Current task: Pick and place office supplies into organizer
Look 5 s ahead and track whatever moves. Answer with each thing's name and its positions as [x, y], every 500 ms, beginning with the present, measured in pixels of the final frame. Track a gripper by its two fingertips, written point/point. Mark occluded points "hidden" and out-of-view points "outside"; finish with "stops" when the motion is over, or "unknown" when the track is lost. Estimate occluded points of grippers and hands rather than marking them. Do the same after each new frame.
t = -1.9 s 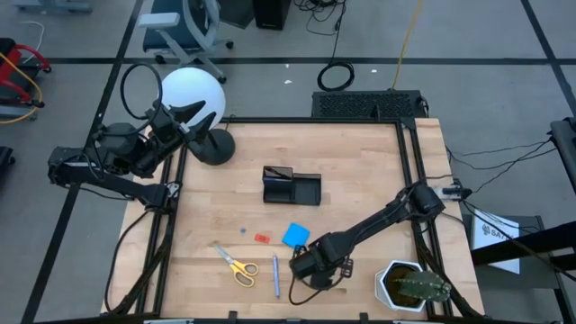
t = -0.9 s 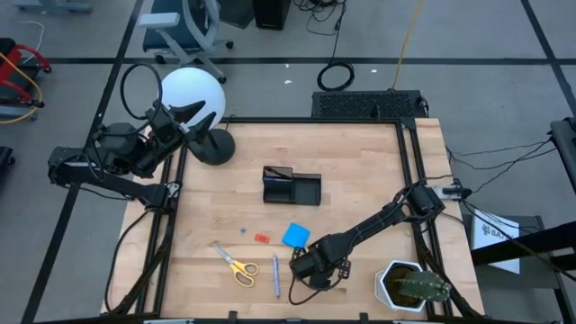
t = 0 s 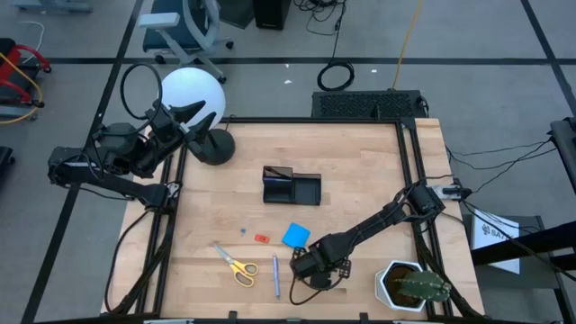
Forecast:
yellow pen: hidden hidden [275, 225] [272, 211] [269, 187] [273, 178] [279, 174] stops
robot's left gripper: [206, 101]/[216, 111] [206, 101]/[216, 111] [206, 101]/[216, 111] [206, 101]/[215, 111] [223, 122]/[229, 135] [251, 141]/[257, 153] [263, 150]/[269, 163] [273, 162]/[275, 177] [280, 160]/[283, 174] [286, 161]/[288, 175] [286, 168]/[287, 170]
robot's right gripper: [316, 266]/[316, 266] [305, 254]/[305, 254] [279, 234]/[279, 234] [263, 204]/[263, 204] [261, 184]/[261, 184] [283, 171]/[283, 171] [284, 168]/[284, 168] [284, 168]/[284, 168] [283, 173]/[283, 173] stops

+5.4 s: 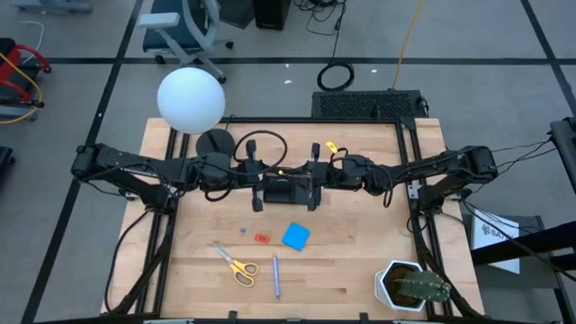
yellow pen: [282, 173] [280, 172] [279, 177] [280, 185] [282, 190] [285, 199] [287, 203] [287, 201] [290, 191] [284, 170] [291, 164]
robot's left gripper: [286, 171]/[286, 173] [282, 167]/[282, 170] [282, 162]/[283, 164] [282, 174]/[282, 175] [287, 180]/[287, 181] [292, 193]/[292, 194] [292, 193]/[292, 194] [292, 183]/[291, 189] [278, 147]/[279, 160] [263, 144]/[268, 160] [255, 143]/[260, 158]
robot's right gripper: [283, 174]/[283, 173] [286, 173]/[286, 169] [295, 177]/[295, 174] [297, 201]/[296, 200] [290, 213]/[289, 214] [281, 209]/[280, 211] [280, 215]/[280, 215] [280, 214]/[280, 214] [281, 200]/[282, 199] [278, 168]/[278, 167] [288, 160]/[288, 159]

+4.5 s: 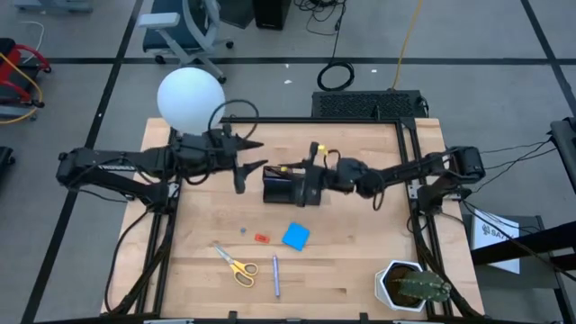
yellow pen: [284, 170] [291, 164] [293, 161] [287, 163] [282, 167] [280, 172] [278, 176] stops
robot's left gripper: [263, 144]/[268, 160] [255, 143]/[260, 158] [255, 144]/[260, 158] [255, 144]/[260, 158] [255, 144]/[260, 159] [255, 145]/[260, 159] [256, 148]/[261, 163] [261, 161]/[263, 177] [262, 189]/[259, 204] [259, 202]/[254, 216] [275, 238]/[264, 248]
robot's right gripper: [278, 168]/[278, 167] [288, 160]/[288, 159] [288, 159]/[288, 158] [281, 163]/[281, 162] [277, 165]/[277, 163] [277, 165]/[278, 158] [280, 168]/[281, 161] stops

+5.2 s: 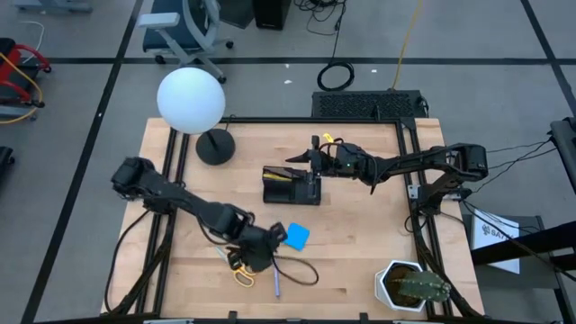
purple pen: [276, 276] [276, 276] [276, 276] [276, 276] [276, 276] [275, 276] [278, 277] [279, 262] [280, 248] [282, 214] [278, 191]
robot's left gripper: [276, 251]/[264, 259] [275, 261]/[262, 266] [279, 262]/[265, 266] [280, 259]/[267, 264] [280, 261]/[267, 265] [273, 264]/[270, 266] [273, 265]/[272, 265] [273, 251]/[272, 252] [275, 234]/[274, 235] [272, 204]/[272, 206] [267, 188]/[266, 190]
robot's right gripper: [285, 167]/[285, 161] [289, 163]/[290, 157] [290, 163]/[290, 157] [290, 163]/[290, 158] [290, 163]/[290, 158] [290, 163]/[290, 158] [290, 163]/[290, 158] [294, 162]/[294, 157] [298, 162]/[299, 157] [298, 166]/[298, 160] [307, 154]/[309, 149]

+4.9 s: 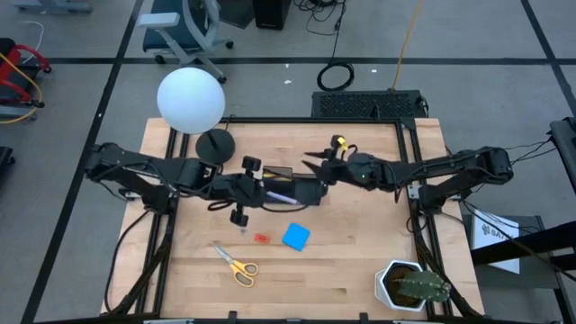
purple pen: [278, 196] [279, 168] [283, 160] [295, 166] [301, 170] [305, 174] [308, 177] [307, 177] [307, 175] [310, 167] [305, 159]
robot's left gripper: [267, 190]/[267, 192] [265, 167]/[265, 169] [272, 162]/[272, 164] [282, 174]/[282, 175] [289, 176]/[289, 177] [293, 181]/[293, 182] [296, 186]/[296, 187] [297, 188]/[297, 189] [294, 179]/[294, 182] [264, 148]/[265, 154] [252, 145]/[252, 150]
robot's right gripper: [302, 159]/[304, 153] [319, 152]/[321, 148] [315, 174]/[316, 172] [305, 180]/[304, 181] [301, 184]/[300, 186] [300, 178]/[299, 180] [299, 178]/[298, 180] [299, 178]/[299, 178] [300, 179]/[300, 179] [308, 166]/[308, 166] [301, 158]/[301, 158]

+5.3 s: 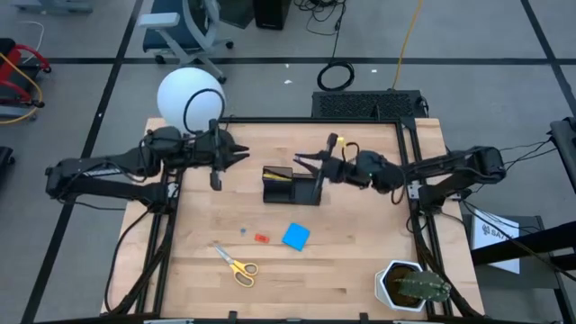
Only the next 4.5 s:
purple pen: [296, 159] [300, 155] [295, 157] [289, 160] [283, 164] [281, 172] [279, 174] stops
robot's left gripper: [249, 149]/[249, 154] [252, 153]/[252, 158] [252, 153]/[252, 157] [251, 151]/[252, 155] [252, 151]/[252, 156] [252, 151]/[252, 156] [252, 151]/[252, 156] [253, 160]/[253, 165] [253, 171]/[253, 177] [265, 187]/[265, 192]
robot's right gripper: [295, 157]/[295, 156] [301, 152]/[302, 151] [291, 157]/[291, 156] [282, 161]/[282, 160] [280, 162]/[280, 162] [280, 165]/[281, 160] [281, 162]/[281, 157] [290, 169]/[290, 164] [293, 177]/[293, 171] [295, 166]/[296, 161]

